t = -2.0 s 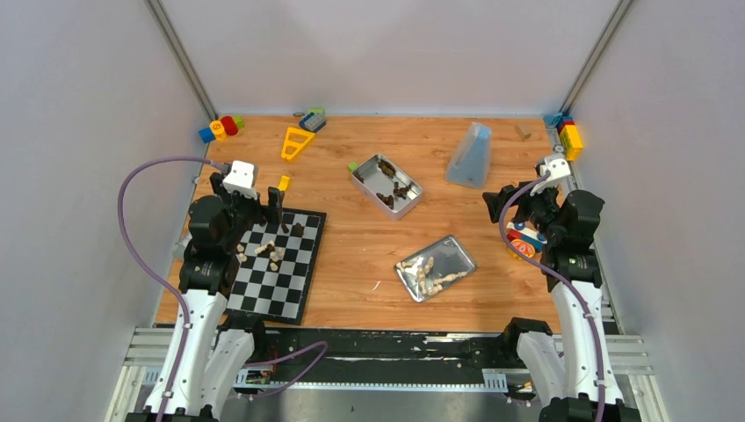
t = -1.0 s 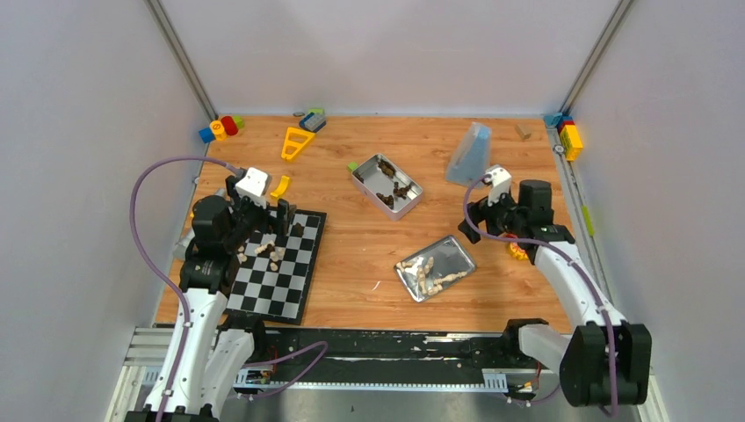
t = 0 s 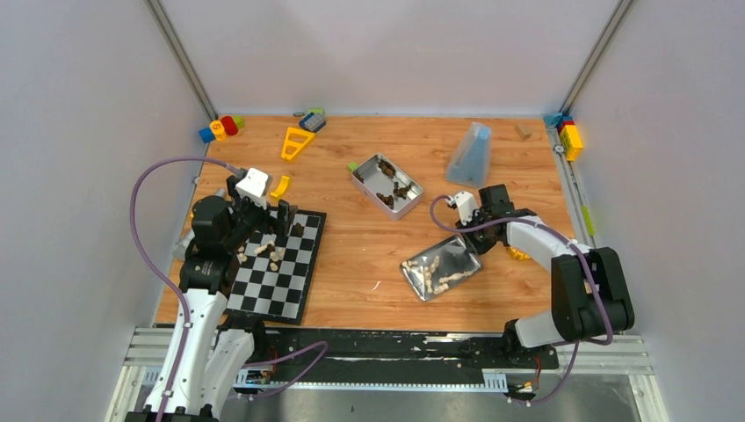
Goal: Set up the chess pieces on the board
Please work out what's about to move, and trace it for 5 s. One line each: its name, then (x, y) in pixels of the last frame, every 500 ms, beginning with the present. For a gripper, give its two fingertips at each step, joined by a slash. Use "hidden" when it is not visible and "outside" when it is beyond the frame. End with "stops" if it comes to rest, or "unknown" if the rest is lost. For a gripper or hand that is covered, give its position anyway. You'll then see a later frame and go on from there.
metal tray of light chess pieces: (441, 268) (460, 276) (468, 280) stops
tin box of dark chess pieces: (387, 185) (387, 185) (387, 185) (387, 185) (387, 185) (387, 185) (387, 185) (400, 194) (432, 202) (460, 207) (460, 207)
translucent blue tapered container: (470, 156) (470, 156) (470, 153) (471, 138) (474, 150) stops
robot's left gripper: (264, 191)/(296, 206) (264, 190)/(296, 206) (265, 191)/(296, 206) (264, 191)/(295, 206) (264, 191)/(295, 206) (262, 191)/(294, 205) (261, 191)/(293, 205) (261, 190)/(293, 205) (261, 190)/(293, 205) (254, 193)/(286, 206) (216, 222)/(250, 231)
robot's right gripper: (469, 250)/(470, 249) (490, 258)/(497, 253) (474, 197)/(489, 191) (468, 180)/(479, 177) (457, 198)/(473, 193) (422, 185)/(439, 175) (410, 188)/(419, 183) (425, 198)/(427, 197) (467, 215)/(468, 214) (480, 219)/(487, 218) (454, 189)/(477, 181)

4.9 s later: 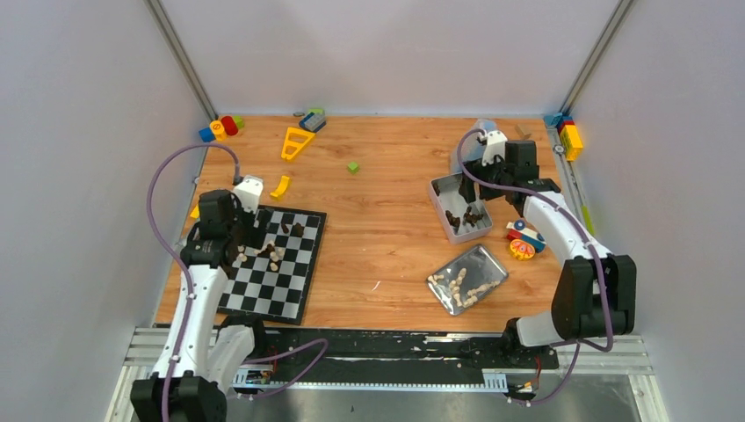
black and white chessboard: (261, 261) (261, 261) (261, 261) (261, 261) (280, 252) (282, 252) (282, 252) (282, 252) (299, 251) (323, 251) (331, 251)
tall light chess piece: (263, 248) (263, 248) (263, 248) (263, 248) (285, 240) (286, 240) (286, 240) (286, 240) (305, 240) (330, 239) (338, 239)
dark chess piece: hidden (262, 223) (262, 223) (262, 223) (281, 216) (283, 216) (283, 216) (283, 216) (301, 215) (325, 215) (333, 215)
dark chess piece: hidden (225, 215) (225, 215) (225, 215) (244, 209) hidden (244, 209) (244, 209) (263, 208) (289, 207) hidden
dark chess pawn: hidden (222, 237) (222, 237) (222, 237) (244, 230) hidden (244, 230) (244, 230) (263, 228) (288, 227) hidden
robot's left gripper: (224, 219)/(258, 230) (179, 266)/(214, 267) (183, 285)/(211, 281) (185, 278)/(212, 274) (216, 264)/(240, 266) (238, 250)/(262, 255) (214, 235)/(240, 239) (218, 240)/(235, 241) (234, 241)/(243, 242) (265, 237)/(271, 238) (302, 240)/(307, 242)
robot's right gripper: (460, 191)/(482, 185) (417, 203)/(434, 188) (416, 212)/(432, 197) (416, 215)/(432, 201) (417, 221)/(432, 207) (417, 222)/(433, 207) (417, 224)/(432, 210) stops

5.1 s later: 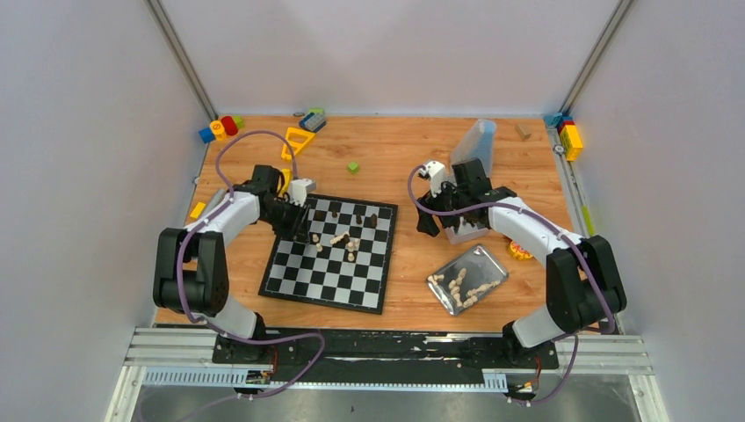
black and white chessboard: (332, 251) (332, 251) (332, 251) (332, 251) (353, 252) (364, 253) stops
tall light chess piece: (339, 239) (339, 239) (339, 239) (339, 239) (360, 239) (370, 239) (370, 239) (370, 239) (368, 238) (360, 230) (353, 222)
dark chess piece: (334, 215) (334, 215) (334, 215) (334, 215) (353, 216) (362, 217) hidden hidden hidden hidden hidden
dark chess piece: hidden hidden (298, 206) (298, 206) hidden hidden hidden (325, 212) stops
dark chess pawn: hidden hidden (297, 226) (297, 226) (317, 230) (327, 231) stops
robot's left gripper: (304, 240)/(309, 242) (275, 226)/(288, 231) (258, 237)/(264, 239) (268, 244)/(272, 246) (289, 248)/(293, 250) (297, 250)/(302, 253) (275, 222)/(293, 233) (273, 216)/(292, 227) (273, 216)/(292, 227) (272, 215)/(291, 226) (278, 212)/(299, 224)
robot's right gripper: (418, 229)/(433, 214) (419, 229)/(433, 215) (419, 229)/(433, 215) (419, 229)/(433, 215) (419, 229)/(434, 215) (418, 223)/(432, 209) (382, 227)/(390, 213) (376, 242)/(382, 231) (378, 241)/(381, 235) (377, 235)/(379, 232) (392, 199)/(394, 195)

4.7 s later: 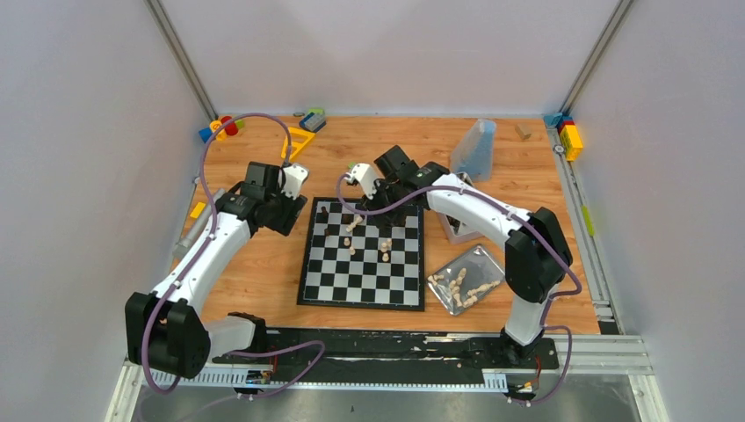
robot's left gripper: (272, 214)/(292, 225) (290, 202)/(311, 217) (296, 206)/(316, 221) (297, 204)/(317, 219) (296, 203)/(316, 219) (313, 221)/(324, 232) (314, 213)/(325, 223) (318, 200)/(328, 208) (324, 207)/(327, 210) (324, 202)/(327, 204) (316, 197)/(331, 207)
robot's right gripper: (380, 224)/(382, 220) (408, 188)/(411, 185) (411, 204)/(414, 202) (411, 208)/(413, 206) (408, 205)/(420, 193) (419, 195)/(431, 183) (426, 202)/(437, 192) stops

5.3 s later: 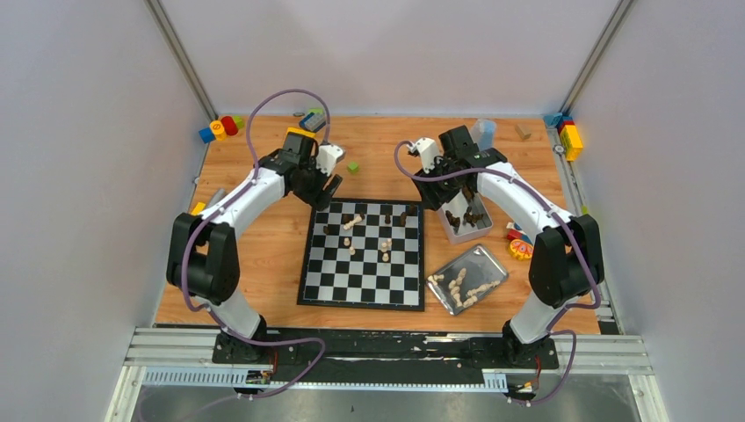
robot's left gripper: (312, 193)/(330, 206) (321, 223)/(330, 230) (326, 229)/(329, 231) (323, 215)/(325, 217) (319, 214)/(326, 220) (309, 196)/(326, 209) (348, 204)/(355, 216) (354, 213)/(360, 223) (355, 216)/(360, 226) stops
robot's right gripper: (425, 206)/(436, 196) (430, 216)/(440, 207) (431, 215)/(441, 205) (431, 215)/(441, 205) (431, 214)/(441, 205) (432, 212)/(442, 202) (442, 219)/(452, 210) stops

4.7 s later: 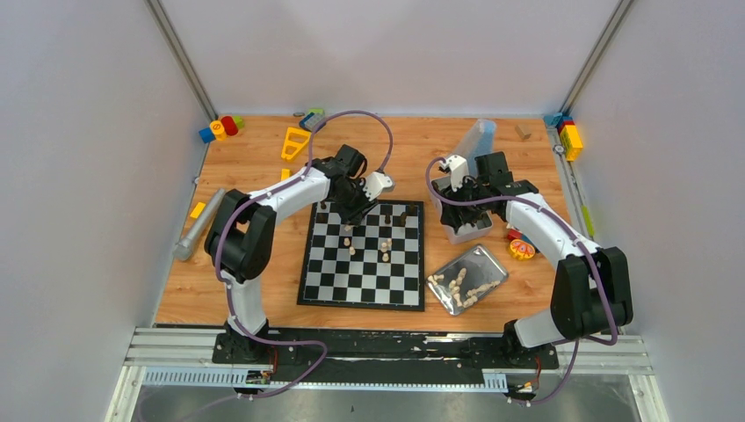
tall light chess piece: (352, 222) (352, 224) (351, 227) (350, 227) (353, 218) (363, 212) hidden hidden hidden hidden (388, 196)
robot's left gripper: (356, 218)/(360, 226) (356, 221)/(360, 227) (356, 225)/(358, 230) (355, 227)/(356, 231) (359, 217)/(360, 220) (370, 206)/(372, 210) (374, 209)/(375, 214) (375, 210)/(376, 214) (375, 211)/(376, 215) (375, 209)/(376, 213) (371, 199)/(378, 218)
robot's right gripper: (442, 221)/(452, 213) (443, 222)/(452, 214) (442, 222)/(452, 214) (442, 222)/(452, 214) (431, 193)/(440, 184) (399, 190)/(405, 184) (381, 204)/(384, 199) stops

